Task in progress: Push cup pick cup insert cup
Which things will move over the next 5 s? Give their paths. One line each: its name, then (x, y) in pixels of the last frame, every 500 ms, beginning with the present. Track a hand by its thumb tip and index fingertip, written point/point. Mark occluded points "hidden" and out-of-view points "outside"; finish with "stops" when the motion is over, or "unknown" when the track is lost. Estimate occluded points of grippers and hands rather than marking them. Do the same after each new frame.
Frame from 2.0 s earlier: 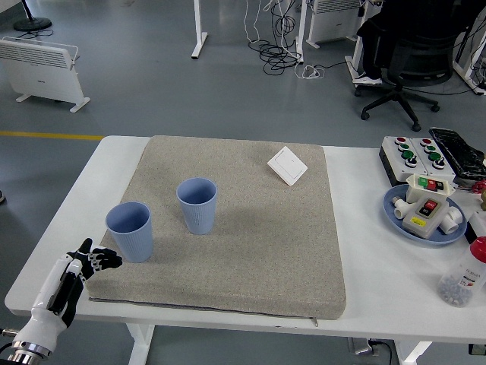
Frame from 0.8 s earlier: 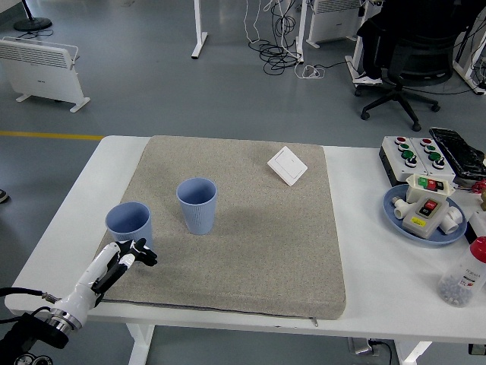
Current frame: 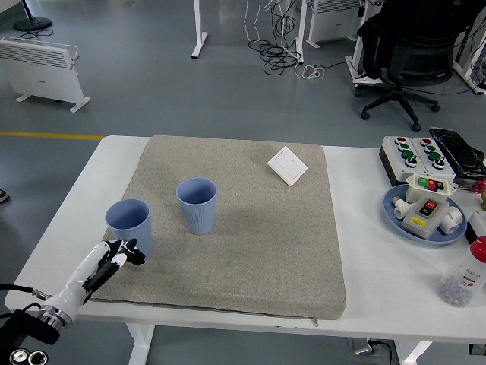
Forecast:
blue ribbed cup: (130, 228) (133, 222) (137, 215) (141, 209) (145, 201) (147, 194) stops
white and black robot hand: (135, 241)/(144, 256) (141, 234)/(148, 249) (149, 229)/(155, 244) (154, 223)/(159, 237) (163, 212)/(167, 227) (166, 202)/(171, 216) (166, 194)/(172, 209) (169, 182)/(173, 193) (217, 180)/(209, 168) (231, 207)/(231, 166) (212, 220)/(223, 171)

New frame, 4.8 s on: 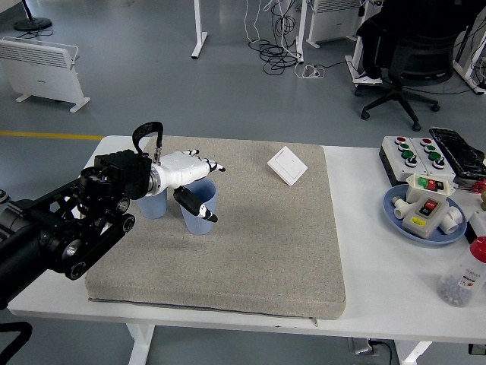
blue ribbed cup: (197, 205) (197, 205) (199, 205) (201, 206) (204, 206) (200, 156) (168, 130) (143, 137) (141, 150) (144, 160) (145, 162)
white and black robot hand: (216, 220)/(224, 170) (206, 219)/(221, 173) (202, 219)/(219, 177) (204, 218)/(220, 181) (207, 218)/(222, 182) (205, 170)/(218, 130) (175, 143)/(183, 102) (152, 147)/(156, 108) (150, 159)/(154, 121) (151, 168)/(156, 131) (154, 170)/(157, 134)

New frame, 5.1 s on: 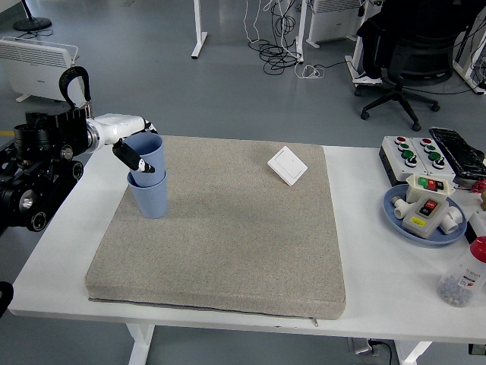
blue ribbed cup: (145, 162) (147, 184) stops
white and black robot hand: (154, 170)/(157, 134) (158, 171)/(156, 123) (156, 97)/(141, 73) (91, 80)/(109, 87) (51, 113)/(81, 113) (52, 141)/(74, 138) (51, 160)/(71, 158) (54, 169)/(72, 167) (58, 173)/(75, 172) (64, 178)/(80, 177) (68, 182)/(84, 180)

